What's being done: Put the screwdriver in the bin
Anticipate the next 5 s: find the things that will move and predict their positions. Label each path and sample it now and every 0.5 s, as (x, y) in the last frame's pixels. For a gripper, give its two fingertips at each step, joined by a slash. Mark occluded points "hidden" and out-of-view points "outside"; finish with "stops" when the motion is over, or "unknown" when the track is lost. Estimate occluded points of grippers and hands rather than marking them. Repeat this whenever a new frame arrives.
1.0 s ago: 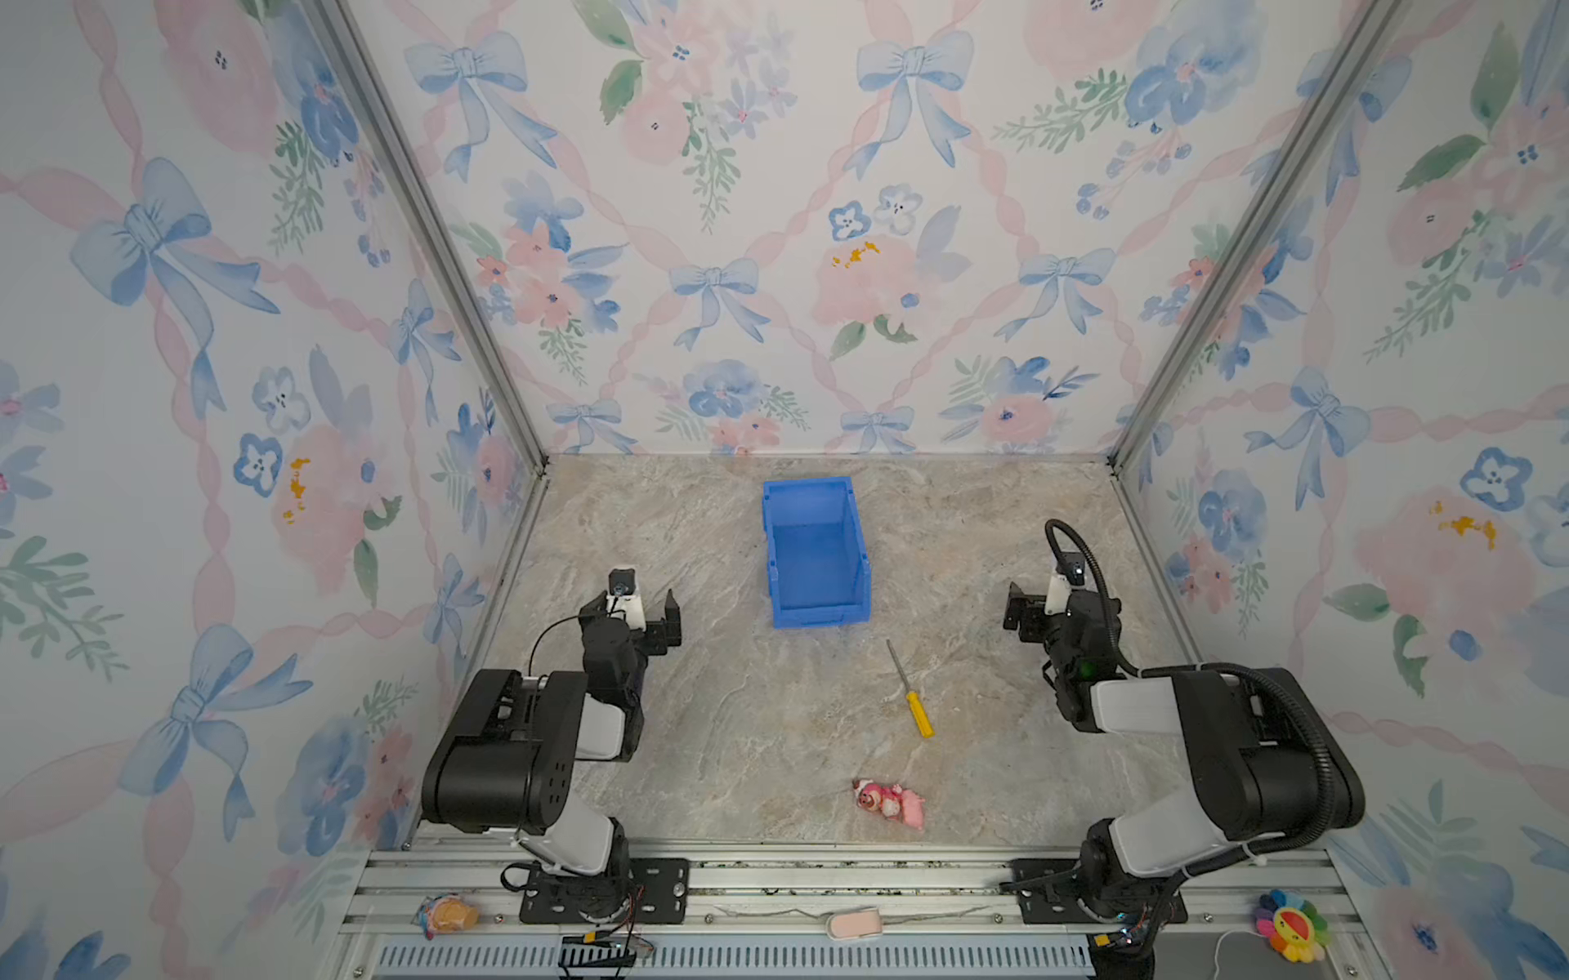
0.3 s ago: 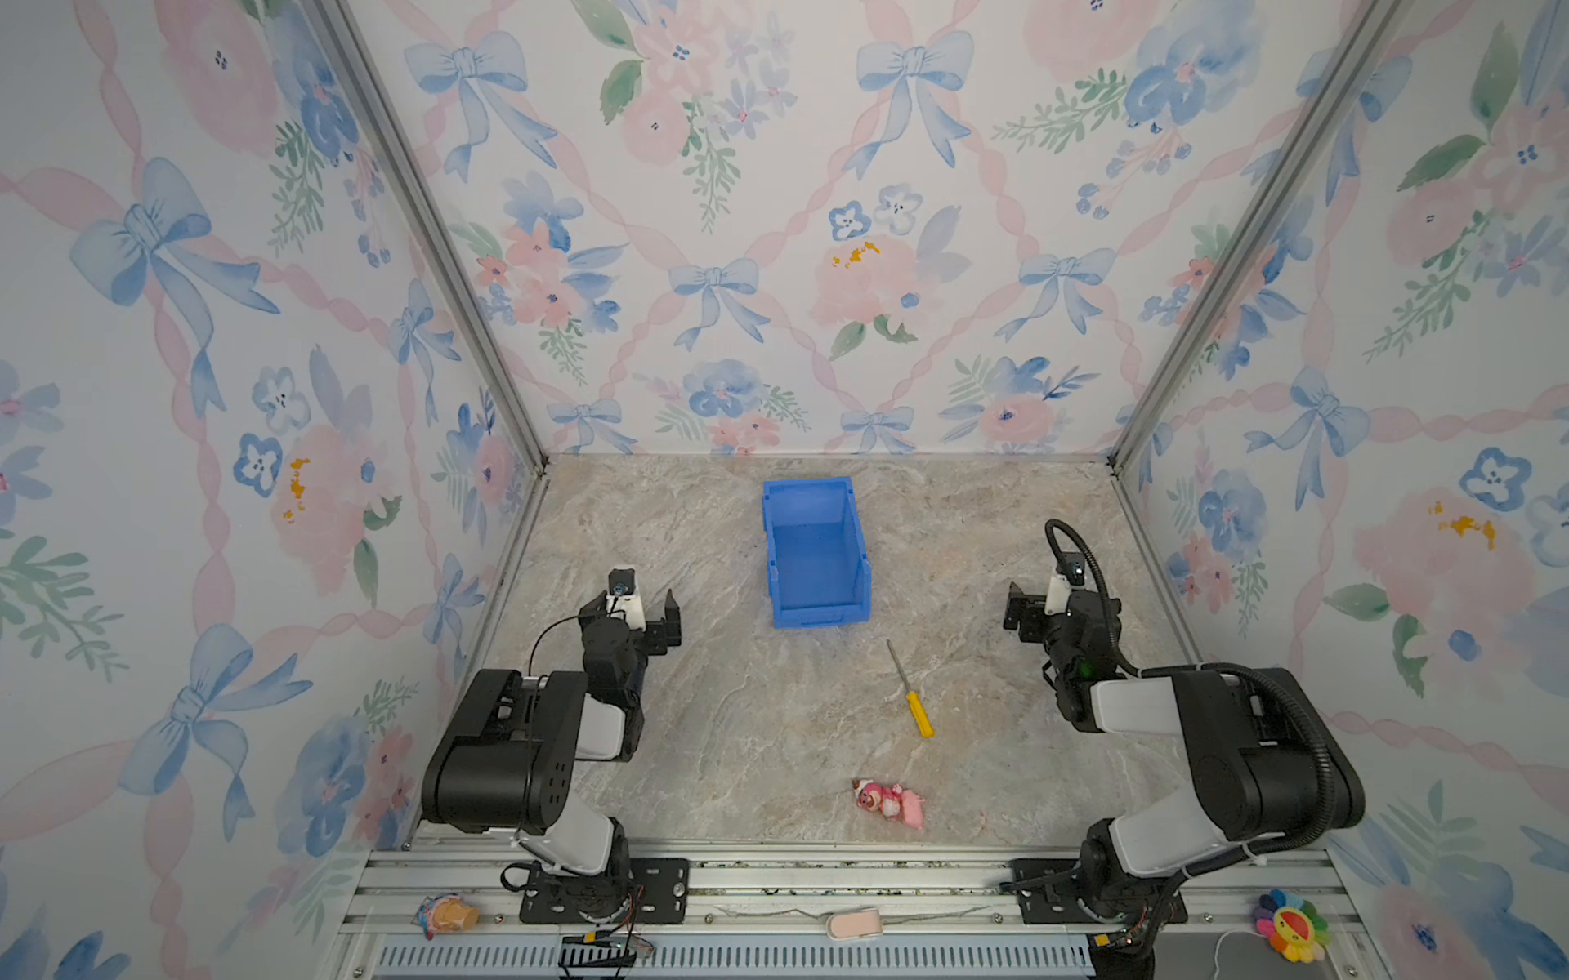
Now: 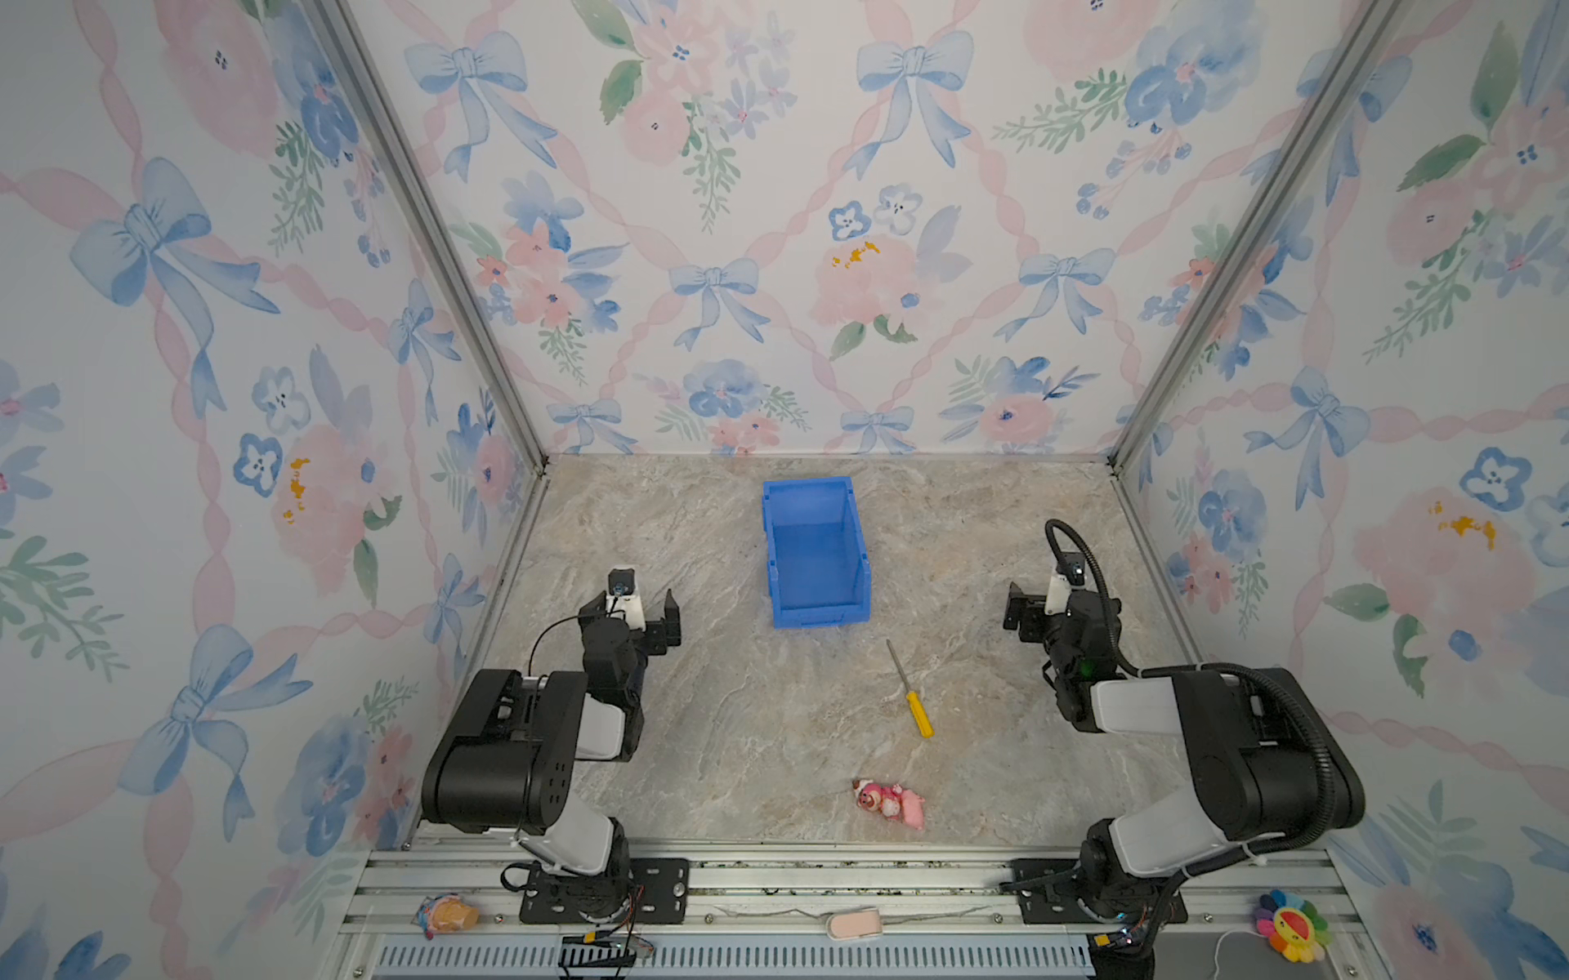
yellow-handled screwdriver: (912, 693) (912, 693) (912, 693) (912, 693) (912, 693) (911, 693) (910, 693) (900, 680) (863, 622) (832, 583) (808, 564)
right gripper: (1012, 583)/(1081, 586) (995, 572)/(1063, 574) (950, 581)/(1014, 581) (914, 655)/(968, 643) (905, 694)/(954, 682) (901, 715)/(942, 704) (907, 715)/(930, 708) (900, 709)/(920, 701) (863, 651)/(883, 644) (828, 607)/(848, 603) (802, 583)/(822, 580)

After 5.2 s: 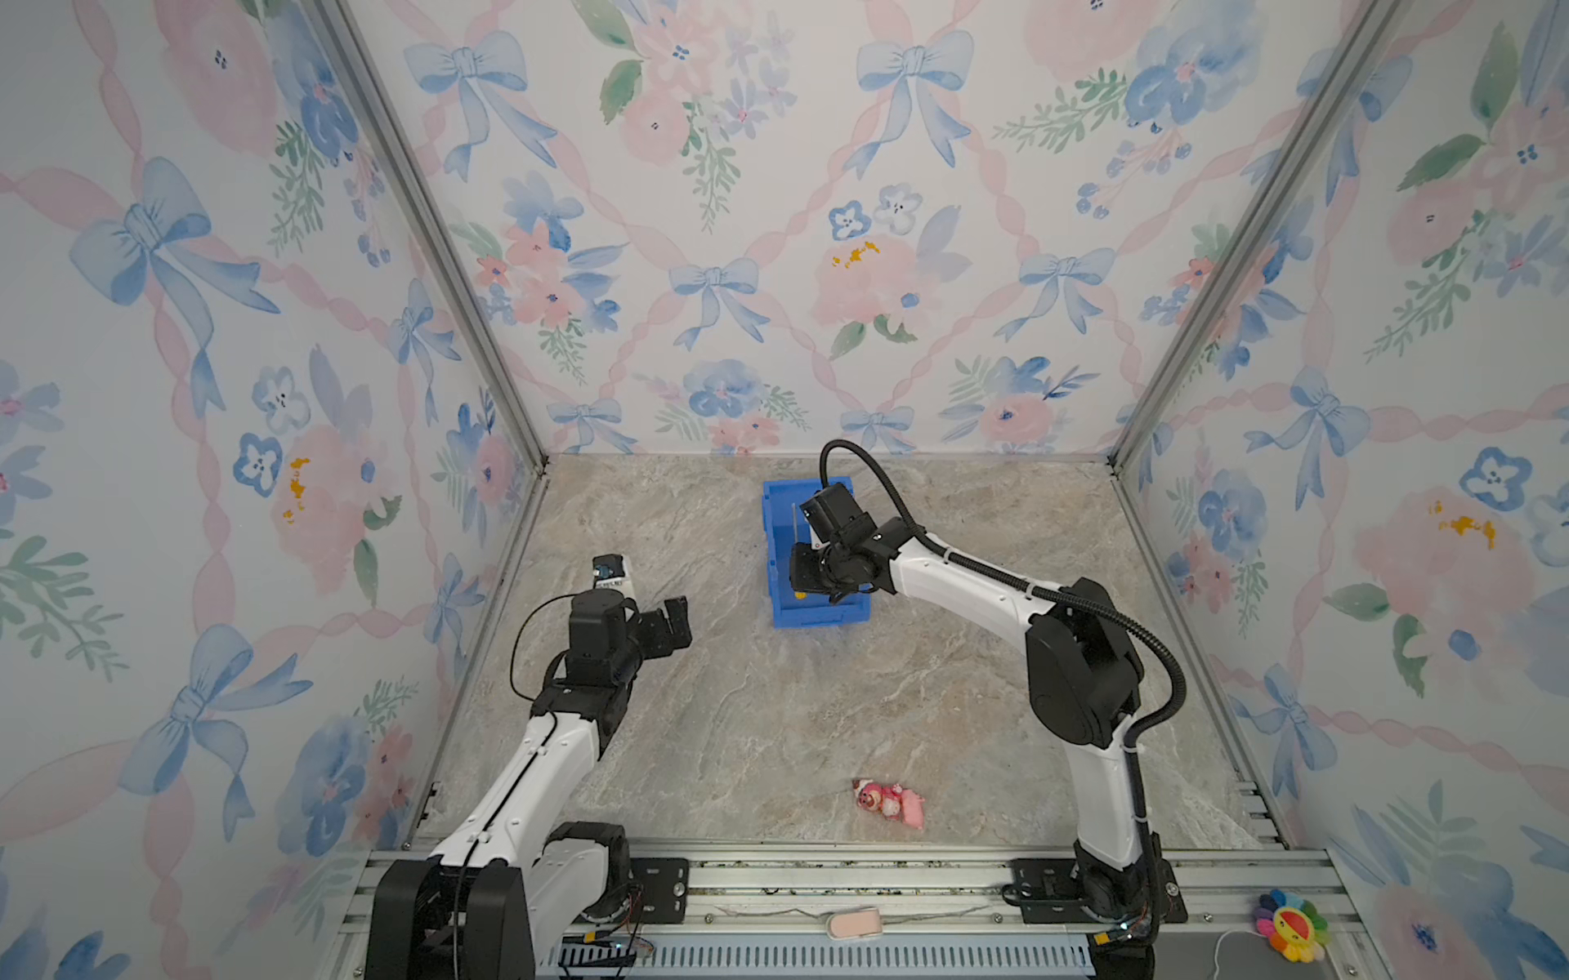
left gripper: (618, 600)/(682, 598) (615, 598)/(679, 595) (615, 597)/(679, 595) (614, 595)/(678, 593) (604, 597)/(668, 591) (584, 608)/(646, 598) (581, 618)/(642, 608) (585, 626)/(647, 616) (589, 614)/(654, 604) (595, 597)/(661, 589) (598, 595)/(666, 588)
right gripper: (792, 576)/(811, 573) (791, 575)/(811, 573) (789, 584)/(809, 581) (789, 587)/(813, 584) (788, 574)/(826, 569) (833, 573)/(880, 568) (937, 606)/(988, 606) (1014, 622)/(1070, 628) (1019, 618)/(1081, 622) (1012, 607)/(1077, 609) (1010, 590)/(1078, 592)

